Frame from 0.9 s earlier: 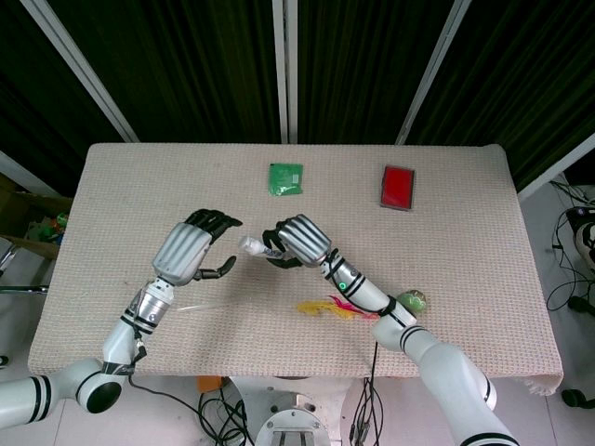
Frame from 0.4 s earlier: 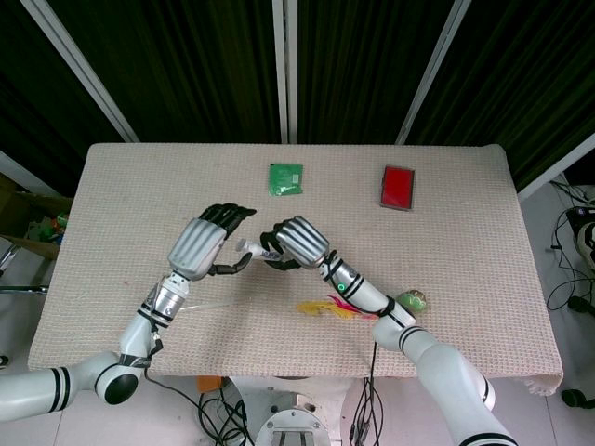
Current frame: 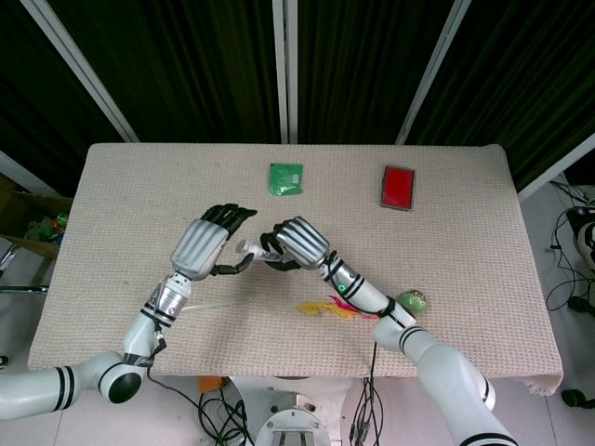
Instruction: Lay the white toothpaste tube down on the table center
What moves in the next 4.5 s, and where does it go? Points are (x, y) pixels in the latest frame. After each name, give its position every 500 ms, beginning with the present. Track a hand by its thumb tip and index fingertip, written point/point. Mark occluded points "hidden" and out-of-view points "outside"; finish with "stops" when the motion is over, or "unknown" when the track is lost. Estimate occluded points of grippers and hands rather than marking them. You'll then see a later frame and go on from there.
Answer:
white toothpaste tube: (279, 256) (280, 259) (282, 262) (283, 266) (285, 267) (292, 262) (308, 252) (324, 242) (324, 234) (324, 234)
left robot hand: (252, 255)/(257, 212) (250, 255)/(255, 212) (244, 250)/(248, 207) (242, 247)/(246, 203) (242, 247)/(245, 204) (232, 248)/(235, 204) (210, 251)/(211, 207) (196, 255)/(195, 212) (168, 255)/(165, 211) (88, 269)/(86, 225)
right robot hand: (266, 261)/(266, 250) (267, 264)/(267, 252) (268, 268)/(268, 256) (269, 271)/(269, 259) (271, 273)/(271, 261) (280, 268)/(279, 257) (301, 257)/(295, 244) (323, 250)/(307, 227) (350, 249)/(326, 208) (430, 242)/(425, 190)

